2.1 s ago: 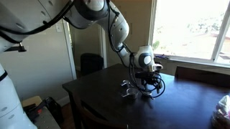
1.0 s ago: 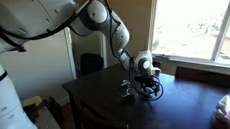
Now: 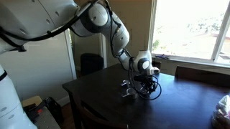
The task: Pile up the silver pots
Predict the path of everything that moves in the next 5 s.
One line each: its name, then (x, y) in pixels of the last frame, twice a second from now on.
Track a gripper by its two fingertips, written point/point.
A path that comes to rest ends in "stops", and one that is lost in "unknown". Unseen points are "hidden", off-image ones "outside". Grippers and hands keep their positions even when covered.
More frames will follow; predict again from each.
medium silver pot: (145, 92) (145, 92) (144, 90) (142, 86) (137, 87) (133, 88) (133, 91) stops
gripper: (150, 94)/(149, 94) (150, 93)/(149, 93) (148, 92)/(147, 92) (147, 87)/(146, 87) (141, 86)/(141, 86) (136, 90)/(136, 90) (138, 91)/(137, 91) (140, 93)/(139, 93) (137, 92)/(137, 91) stops

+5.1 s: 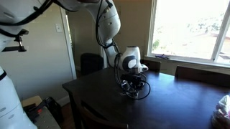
small silver pot: (126, 83) (126, 83) (126, 83) (126, 83) (126, 83) (126, 83) (126, 83) (125, 84) (127, 83) (129, 81) (133, 80)
gripper: (138, 93)/(136, 92) (140, 91)/(134, 89) (140, 86)/(130, 84) (138, 82)/(128, 82) (139, 82)/(130, 84) (139, 82)/(129, 83) (135, 83)/(126, 85) (133, 85)/(127, 86) (131, 85)/(129, 86) (132, 85)/(131, 86) (137, 83)/(137, 83)

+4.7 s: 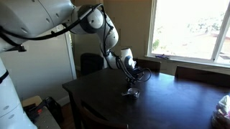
small silver pot: (130, 81) (135, 80) (137, 80) (137, 76) (136, 73) (136, 75) (136, 75) (136, 76) (133, 79) (133, 82) (132, 84)
gripper: (134, 84)/(134, 84) (138, 83)/(138, 83) (139, 83)/(138, 83) (137, 78)/(136, 79) (137, 75)/(136, 75) (136, 76)/(136, 77) (137, 77)/(136, 77) (140, 78)/(139, 78) (138, 81)/(137, 82) (137, 84)/(137, 84) (137, 86)/(137, 86)

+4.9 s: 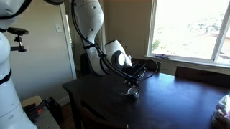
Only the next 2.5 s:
small silver pot: (132, 83) (132, 86) (133, 87) stops
gripper: (137, 86)/(137, 86) (137, 86)/(137, 87) (138, 90)/(137, 91) (139, 86)/(138, 87) (139, 84)/(135, 88) (137, 80)/(131, 88)

